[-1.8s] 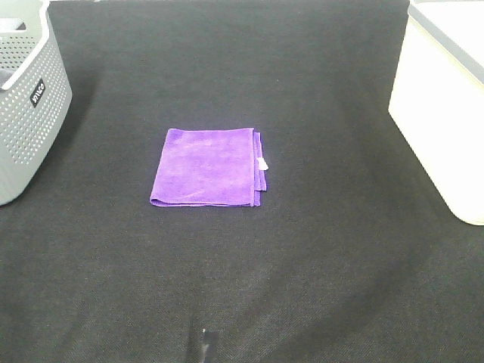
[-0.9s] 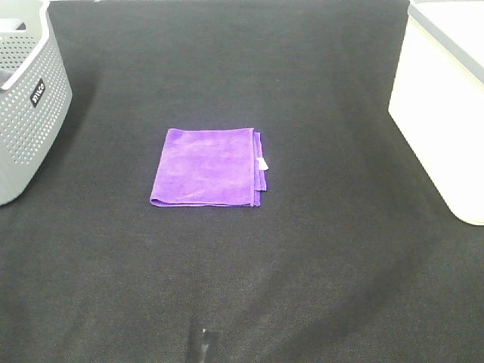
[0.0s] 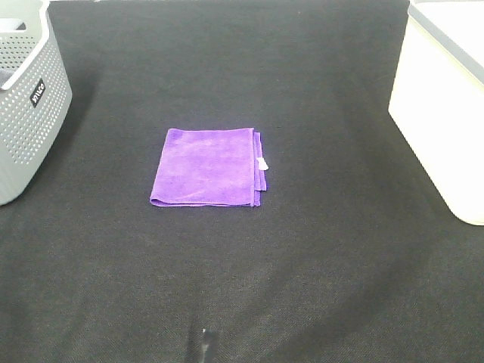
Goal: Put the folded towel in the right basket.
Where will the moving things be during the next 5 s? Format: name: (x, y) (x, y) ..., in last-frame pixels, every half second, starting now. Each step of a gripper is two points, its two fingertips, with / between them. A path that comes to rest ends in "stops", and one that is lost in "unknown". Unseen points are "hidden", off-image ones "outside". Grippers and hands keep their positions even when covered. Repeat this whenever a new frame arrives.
folded purple towel: (209, 168) (209, 168) (209, 168) (209, 168) (209, 168) (209, 168) (209, 168) (209, 168) (206, 167) (210, 160) (333, 24)
black robot gripper: outside outside outside outside outside (246, 88)/(307, 113) (239, 107)/(296, 130) (227, 141)/(275, 162) (200, 144)/(244, 160) (210, 163)/(216, 163) outside

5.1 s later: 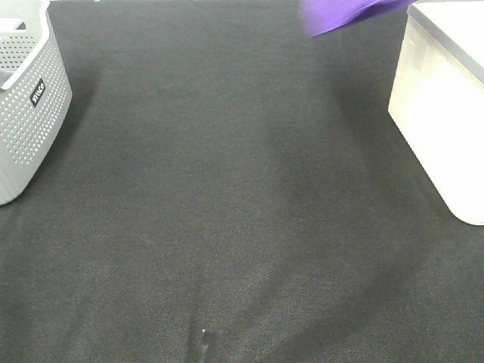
folded purple towel: (349, 6) hidden (480, 48) hidden hidden hidden hidden hidden hidden hidden hidden

